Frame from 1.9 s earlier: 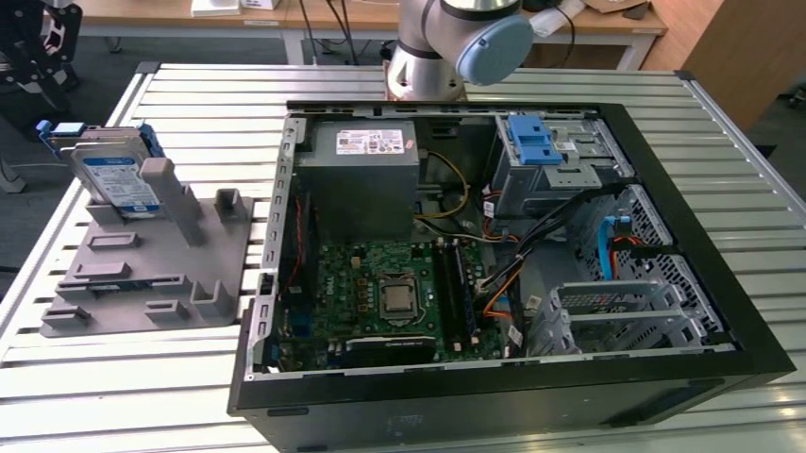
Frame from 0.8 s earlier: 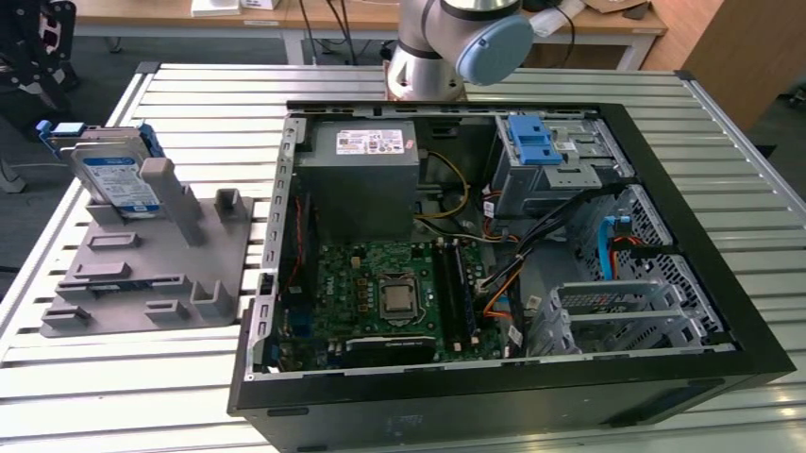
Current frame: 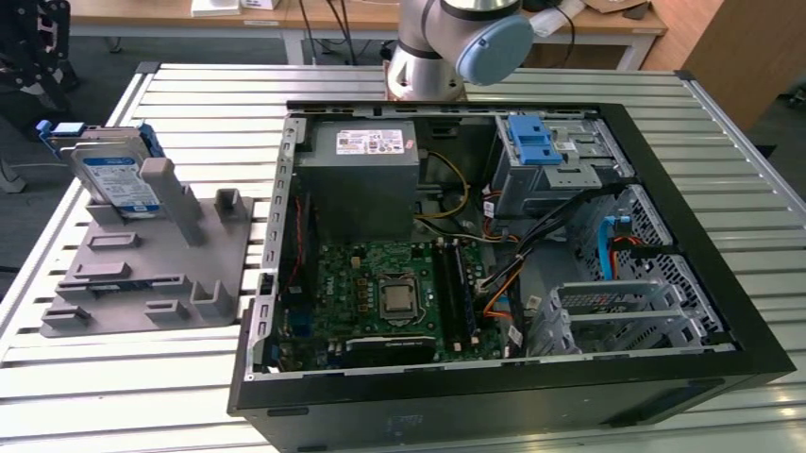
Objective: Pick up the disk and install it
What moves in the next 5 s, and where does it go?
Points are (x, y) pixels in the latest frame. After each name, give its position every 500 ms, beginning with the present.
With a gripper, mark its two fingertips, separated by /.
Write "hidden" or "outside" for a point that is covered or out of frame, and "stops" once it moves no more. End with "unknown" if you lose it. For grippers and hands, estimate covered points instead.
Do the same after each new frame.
gripper: (61, 109)/(60, 109) (60, 109)/(60, 109) (59, 110)/(59, 110) (59, 111)/(59, 111) (59, 112)/(59, 112) (58, 112)/(55, 116) (64, 111)/(51, 128) (70, 113)/(52, 138) (75, 119)/(57, 144) stops

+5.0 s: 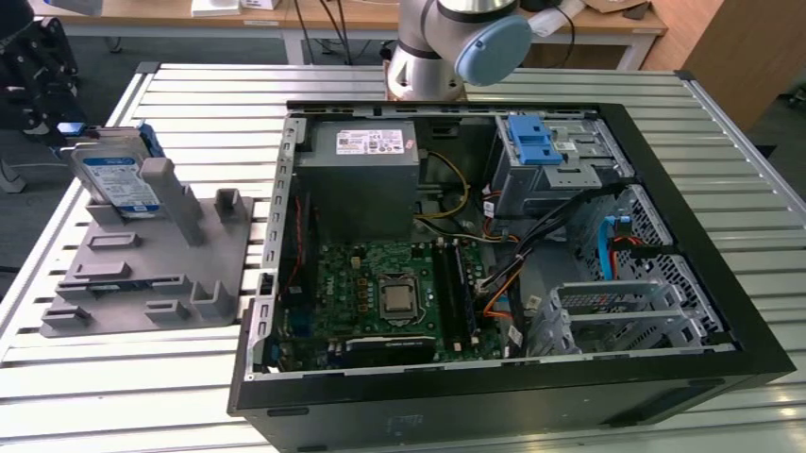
gripper: (77, 122)/(60, 147) (78, 122)/(60, 148) (78, 123)/(60, 148) (78, 123)/(61, 148) (79, 125)/(62, 150) (81, 127)/(64, 152) (82, 132)/(66, 157) (83, 136)/(67, 161) (85, 140)/(70, 165) (87, 143)/(72, 167) (86, 149)/(76, 166)

